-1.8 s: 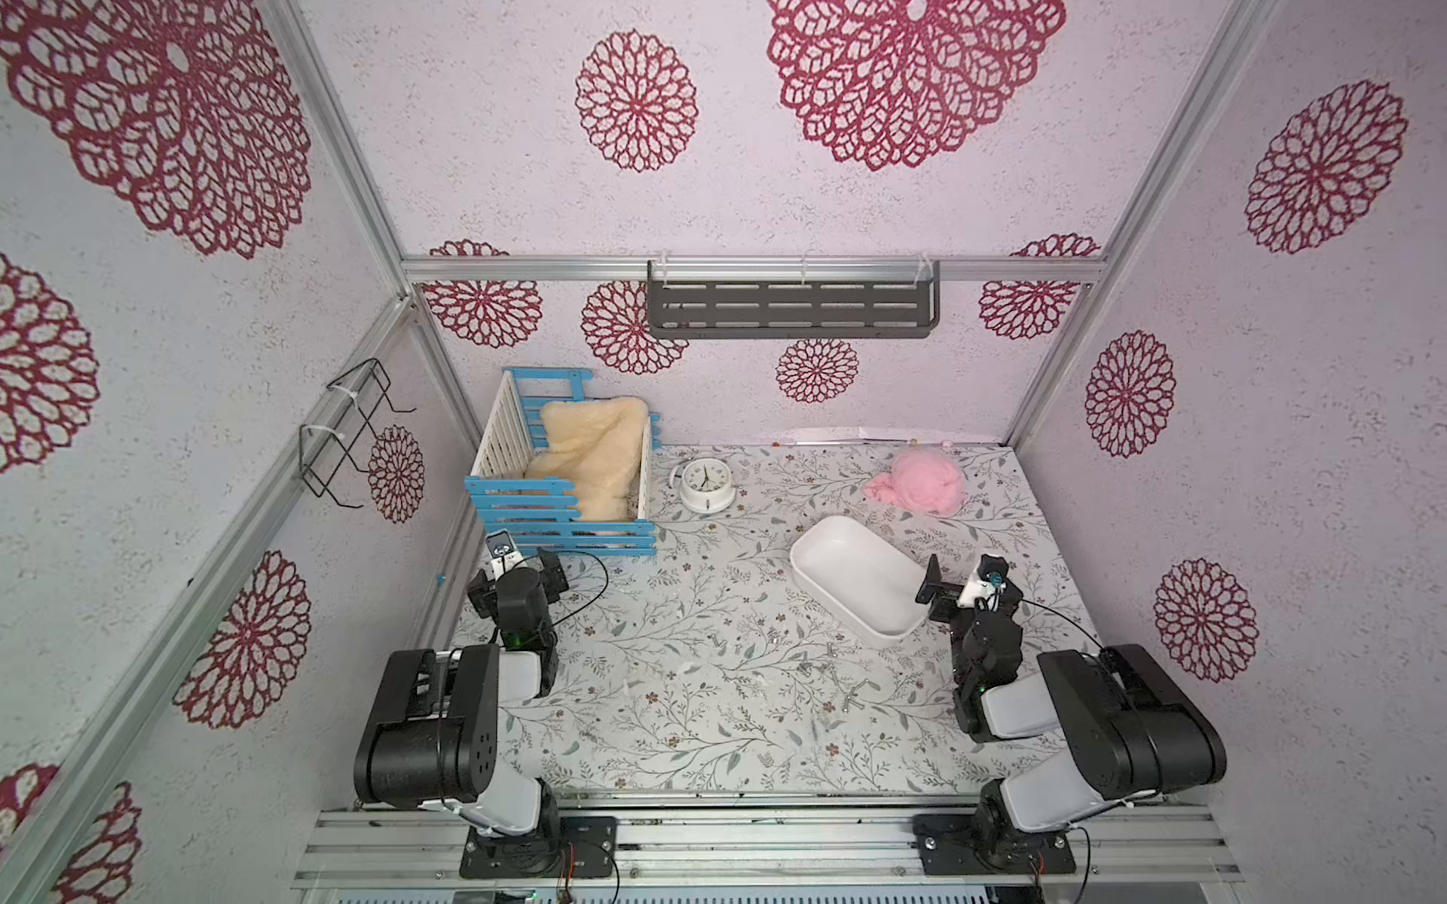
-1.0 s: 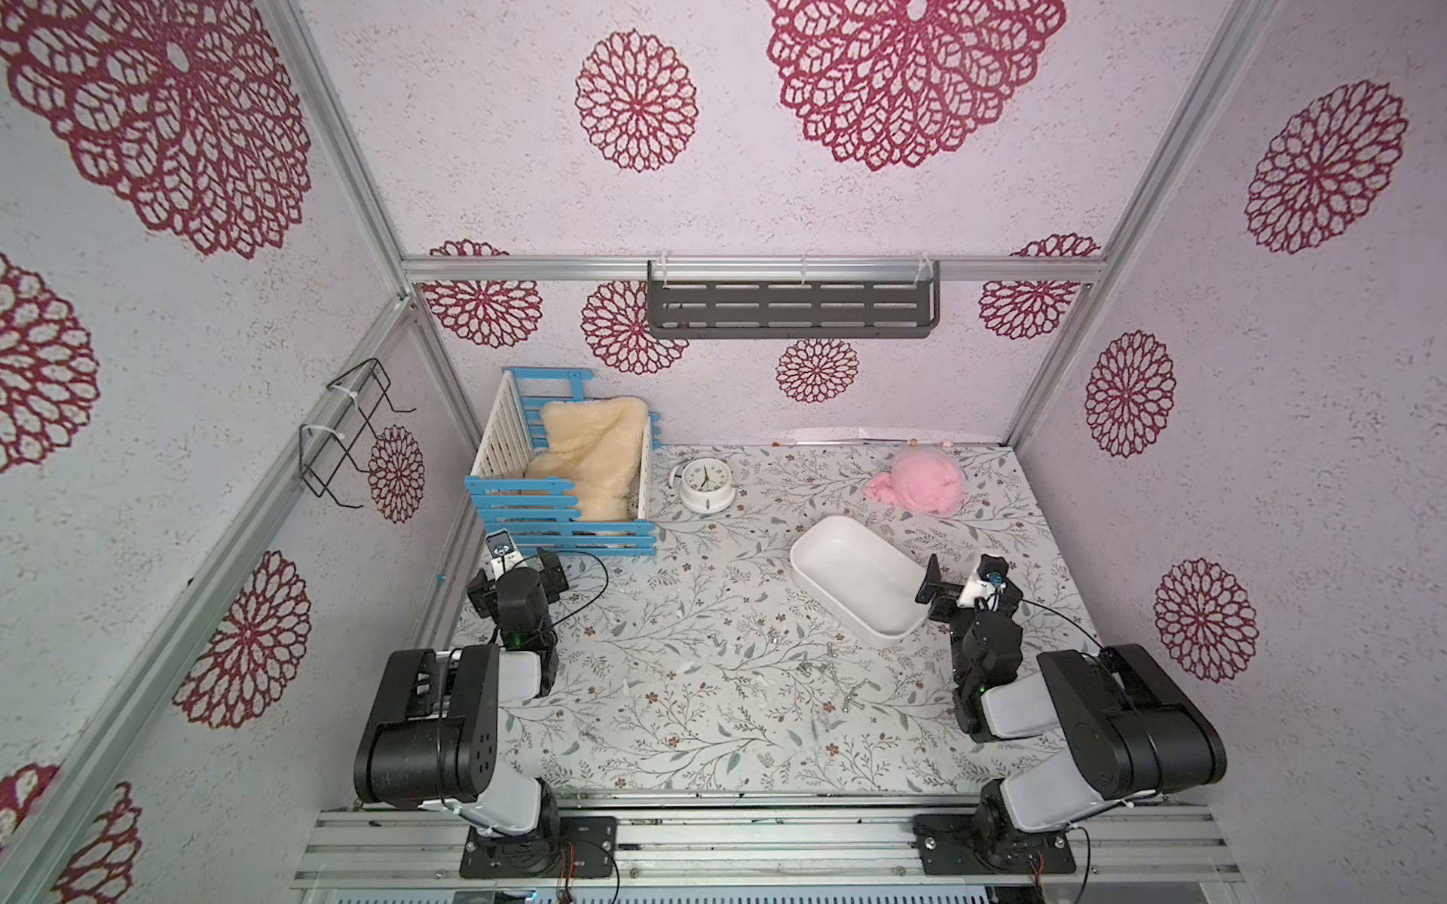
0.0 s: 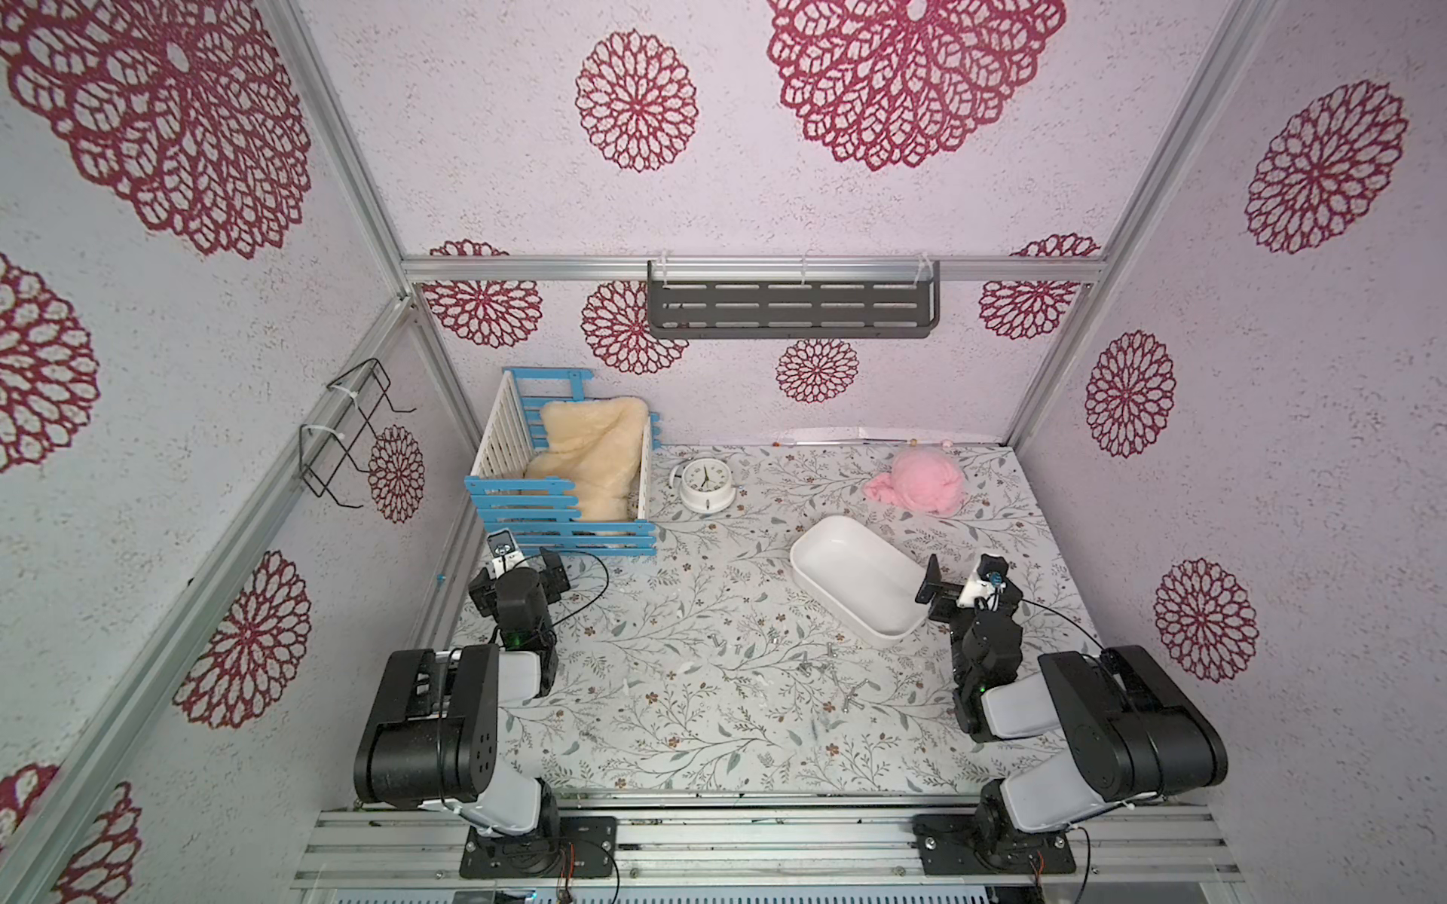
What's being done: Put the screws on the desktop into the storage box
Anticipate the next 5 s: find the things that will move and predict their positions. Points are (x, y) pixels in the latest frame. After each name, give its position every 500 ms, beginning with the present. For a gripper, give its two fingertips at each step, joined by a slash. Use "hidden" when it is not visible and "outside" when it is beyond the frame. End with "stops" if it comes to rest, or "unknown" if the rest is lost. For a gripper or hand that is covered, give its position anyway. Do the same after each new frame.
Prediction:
white storage box: (861, 576) (861, 576) (861, 576) (861, 576) (861, 576) (857, 572) (826, 551) (780, 543) (757, 552) stops
robot's left gripper: (486, 572)/(541, 552) (476, 483)/(540, 461) (624, 499)/(674, 498) (732, 485)/(768, 487) (774, 520)/(808, 524) (763, 539)/(797, 545) (692, 495)/(732, 499) (667, 555)/(706, 556) (668, 550)/(704, 549) (656, 550)/(695, 548) (668, 636)/(699, 635)
robot's right gripper: (932, 557)/(990, 566) (958, 478)/(1019, 499) (933, 569)/(983, 604) (915, 601)/(958, 638) (905, 612)/(938, 645) (905, 615)/(917, 626) (891, 571)/(893, 572) (836, 546)/(839, 547) (817, 545)/(819, 545) (799, 543)/(828, 544) (825, 548)/(856, 554)

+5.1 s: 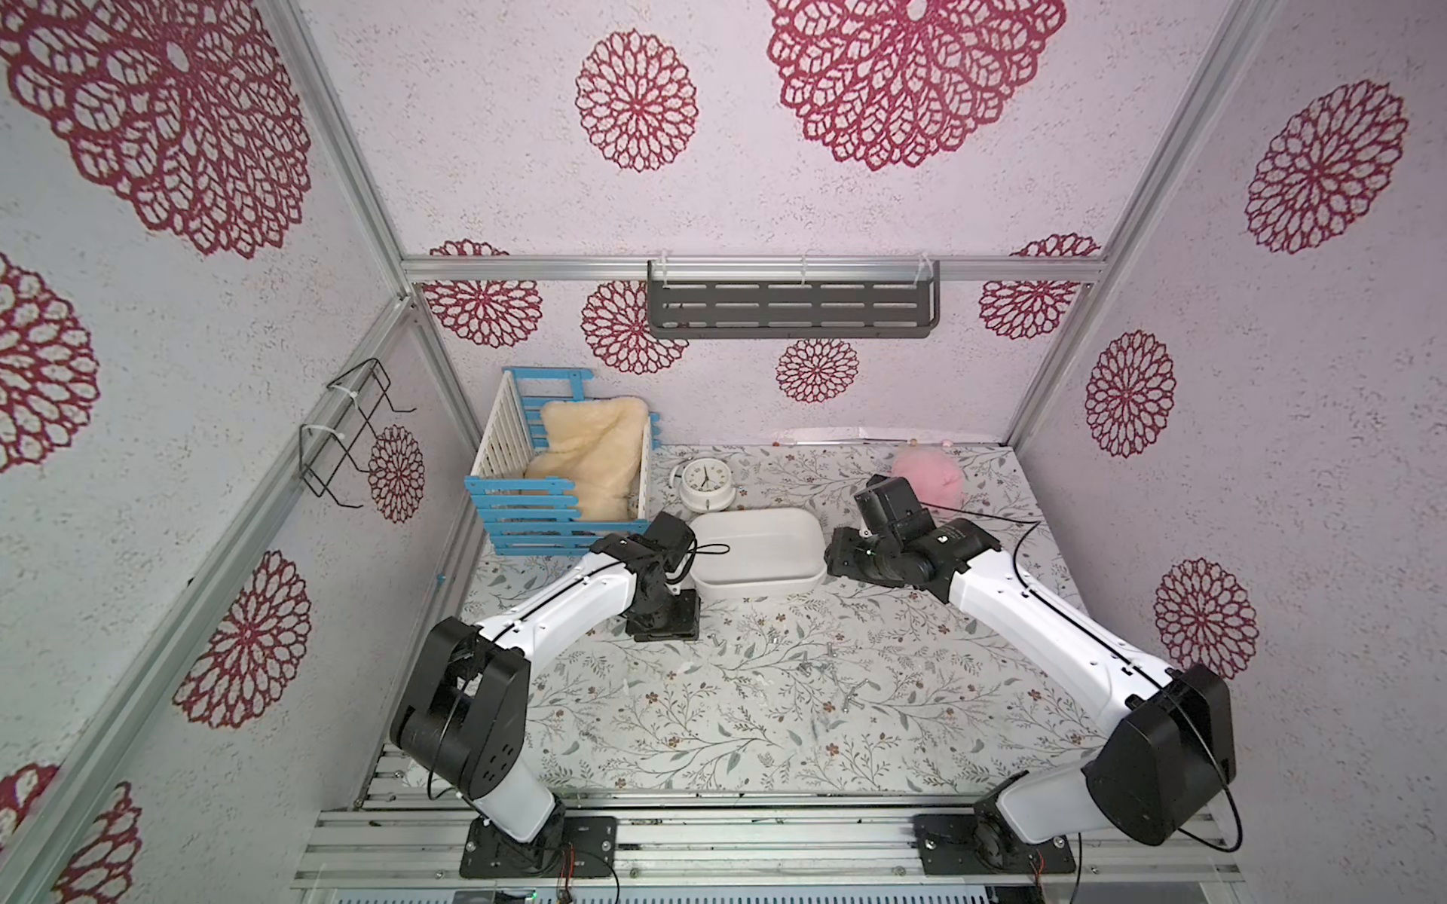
robot's left gripper: (668, 638)/(698, 636) (680, 630)/(706, 630) (683, 640)/(706, 643) (684, 643)/(707, 646) (686, 644)/(705, 647) (692, 646)/(705, 647) (694, 646)/(703, 647) (689, 651)/(698, 652) (688, 647)/(696, 648) (710, 568)/(719, 569) (706, 565)/(715, 566)

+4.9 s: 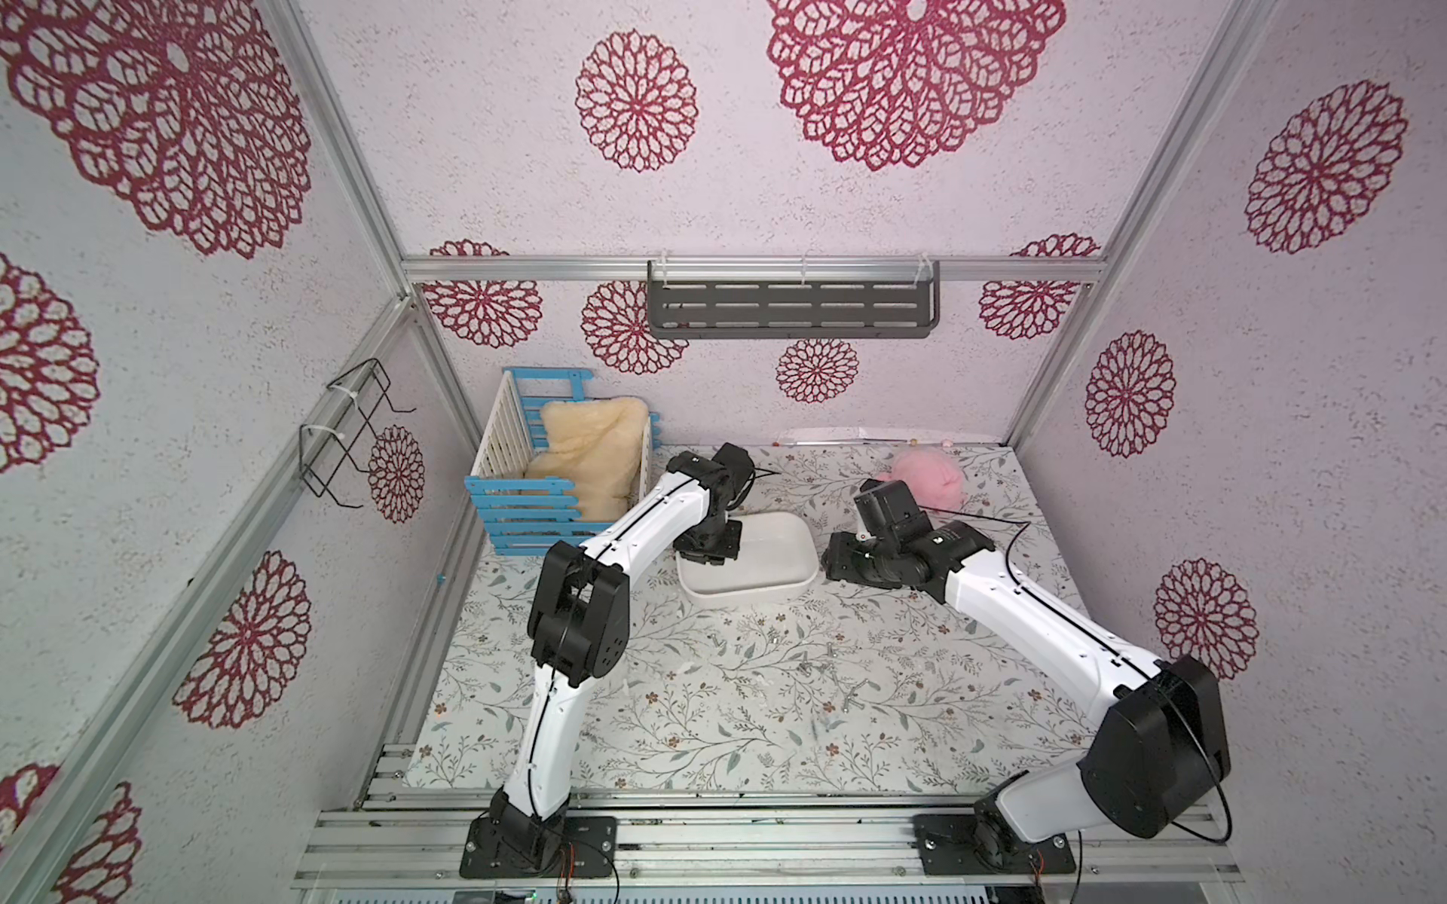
robot's left gripper: (707, 561)/(715, 562) (702, 574)/(720, 577) (689, 547)/(720, 549) (662, 564)/(699, 561) (674, 575)/(710, 573) (685, 585)/(720, 584) stops
robot's right gripper: (824, 560)/(853, 565) (823, 560)/(852, 565) (827, 568)/(856, 575) (859, 609)/(889, 618) (864, 649)/(892, 658) (862, 668)/(885, 676) (861, 672)/(882, 680) (862, 675)/(879, 683) (864, 682)/(877, 688) (859, 679)/(870, 684) (861, 678)/(865, 680)

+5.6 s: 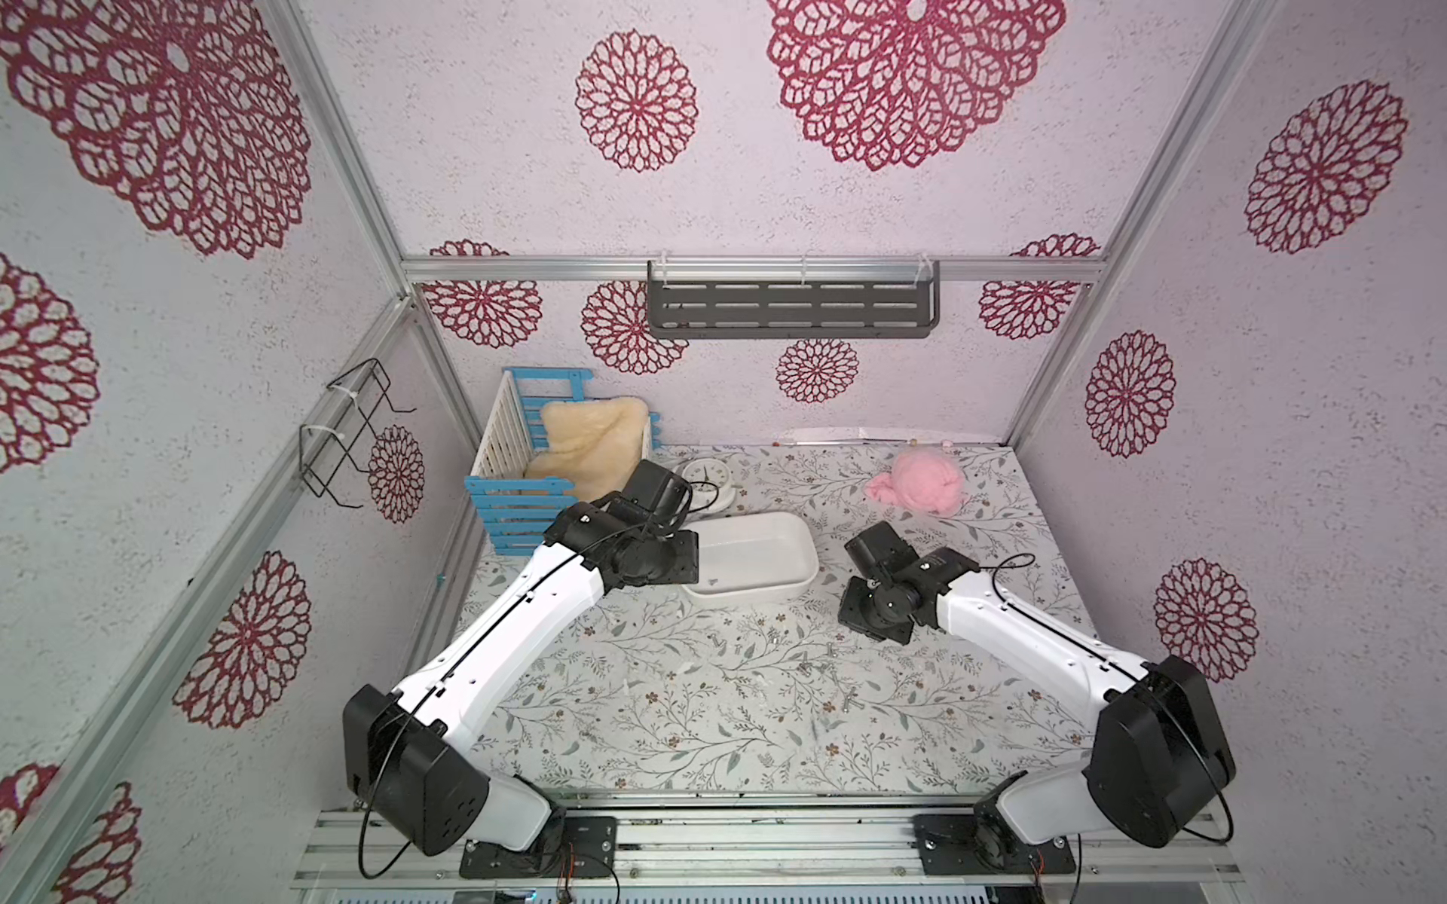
robot's left gripper: (660, 565)/(696, 563) (632, 568)/(669, 563) (621, 580)/(659, 574) (620, 582)/(659, 576) (652, 608)/(690, 604) (670, 624)/(702, 617) (693, 627)/(723, 619) (697, 635)/(725, 628) (703, 642)/(724, 637) stops
robot's right gripper: (854, 622)/(856, 623) (802, 532)/(804, 533) (764, 534)/(765, 534) (754, 536)/(758, 537) (756, 504)/(772, 506) (834, 558)/(851, 560) (884, 572)/(902, 577) stops

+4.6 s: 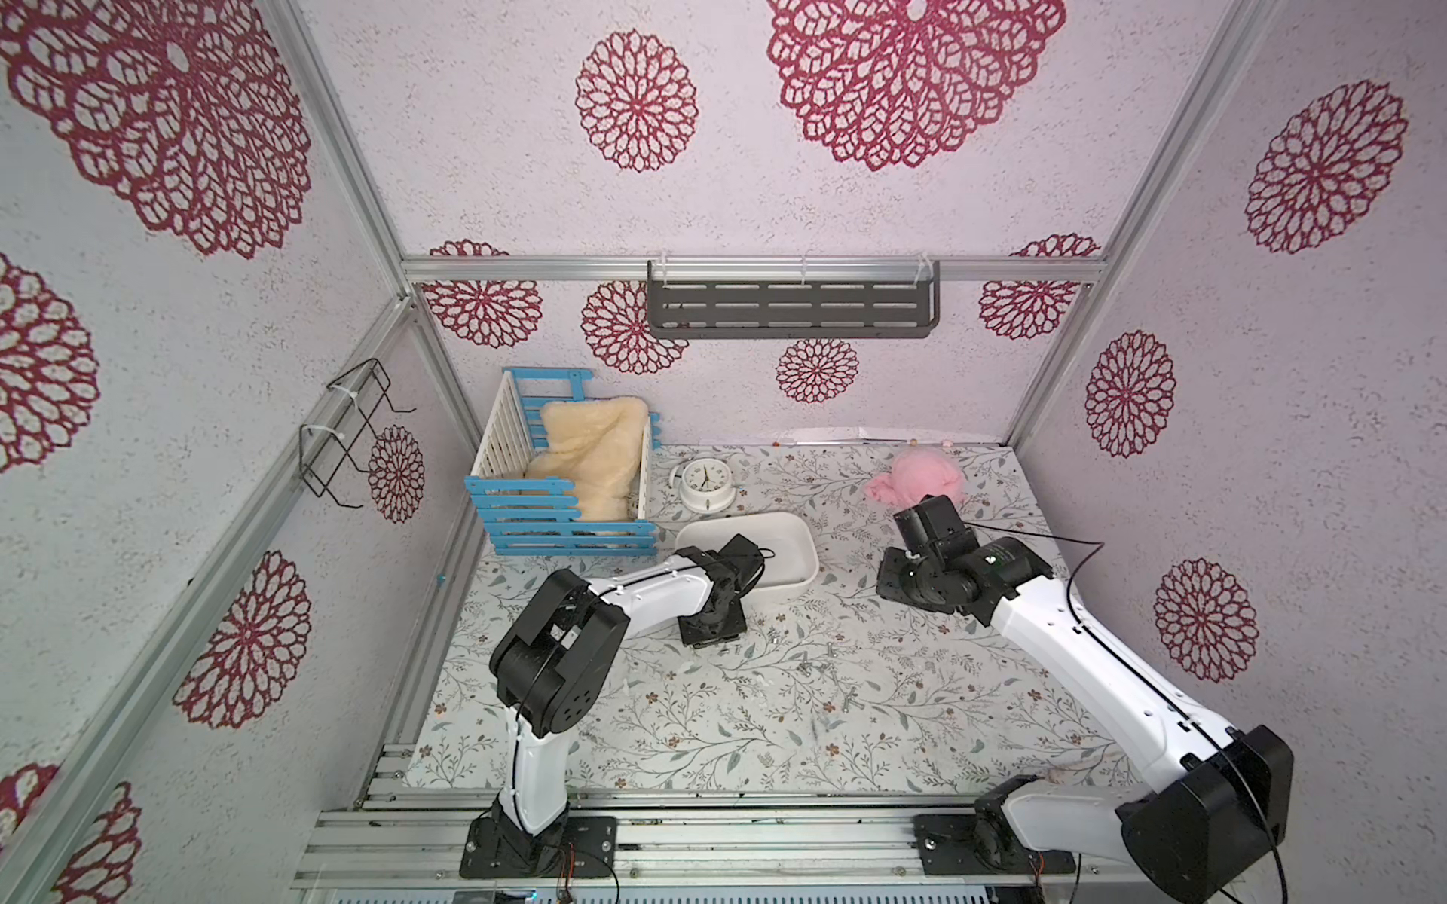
small metal screw: (712, 646) hidden hidden hidden hidden hidden hidden (728, 567) stops
robot's left gripper: (709, 642)/(724, 638) (711, 642)/(720, 640) (712, 653)/(718, 652) (704, 641)/(712, 640) (720, 549)/(728, 548) (720, 556)/(727, 556) (719, 568)/(727, 567) (701, 561)/(729, 559) (636, 554)/(684, 548) (594, 608)/(645, 597) (596, 604)/(648, 595)
robot's right gripper: (884, 579)/(902, 584) (883, 577)/(901, 582) (881, 577)/(899, 582) (879, 577)/(896, 582) (879, 578)/(896, 583) (878, 584)/(895, 588) (869, 588)/(886, 593) (864, 584)/(881, 589) (839, 614)/(860, 620) (839, 637)/(860, 643) (839, 636)/(859, 643)

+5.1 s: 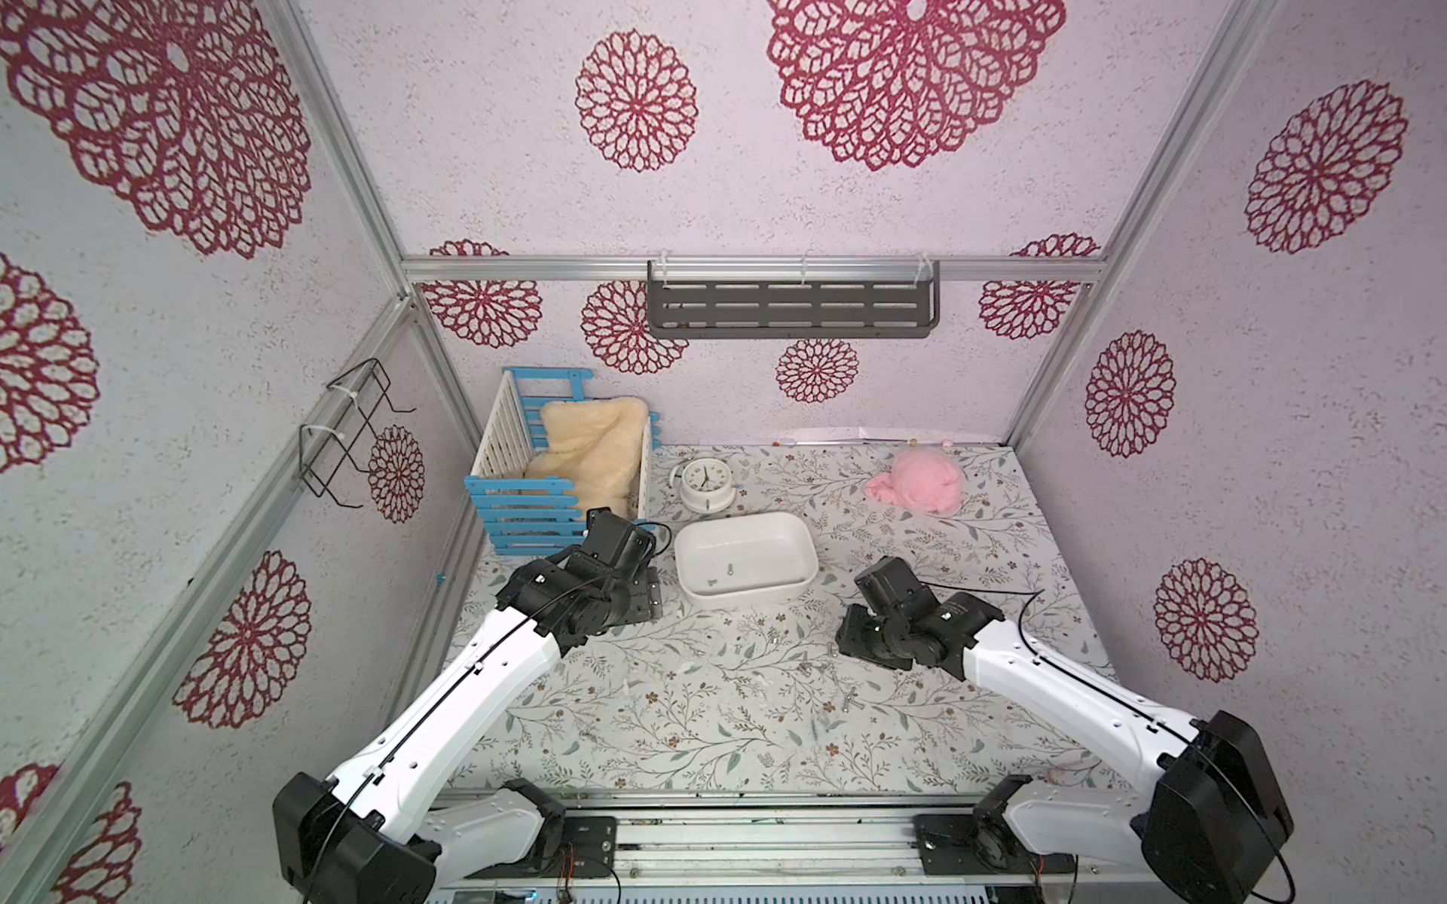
robot's right gripper: (836, 638)/(857, 645) (837, 661)/(856, 667) (832, 688)/(848, 694) (829, 702)/(845, 708) (833, 705)/(851, 714) (835, 707)/(853, 716) (837, 705)/(855, 713) (838, 705)/(854, 713) (837, 702)/(849, 708) (837, 702)/(842, 704) (837, 698)/(839, 698)

